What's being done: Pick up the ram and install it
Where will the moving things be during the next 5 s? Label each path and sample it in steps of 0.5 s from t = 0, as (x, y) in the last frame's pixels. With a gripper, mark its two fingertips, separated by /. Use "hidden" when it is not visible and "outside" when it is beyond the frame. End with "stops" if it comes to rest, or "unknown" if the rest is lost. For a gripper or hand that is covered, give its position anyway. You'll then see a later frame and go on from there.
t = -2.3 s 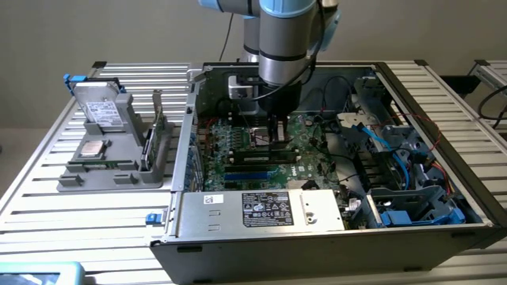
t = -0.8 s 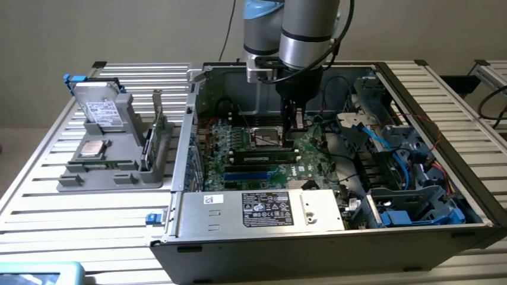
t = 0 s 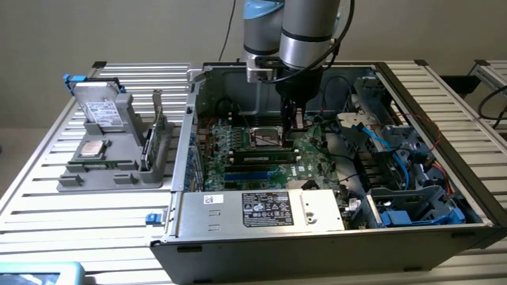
gripper: (286, 143)/(287, 147) (287, 144)/(287, 145) (287, 145)/(287, 145) (287, 148)/(287, 148) (287, 150)/(287, 150) stops

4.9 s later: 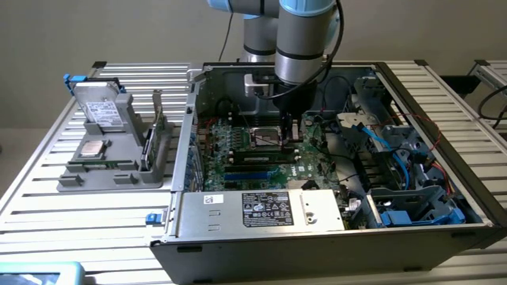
gripper: (286, 153)/(286, 153) (285, 151)/(285, 151) (280, 146)/(280, 147) (269, 147)/(269, 147) (258, 147)/(258, 147) (252, 148)/(252, 148) (251, 150)/(251, 150) (251, 151)/(251, 151) stops

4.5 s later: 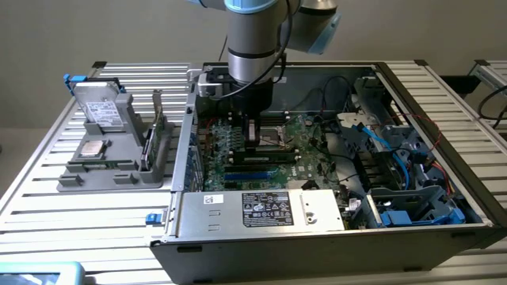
gripper: (249, 153)/(249, 154) (249, 154)/(249, 154) (249, 155)/(249, 155) (250, 153)/(250, 153) (256, 150)/(256, 150) (263, 149)/(263, 149) stops

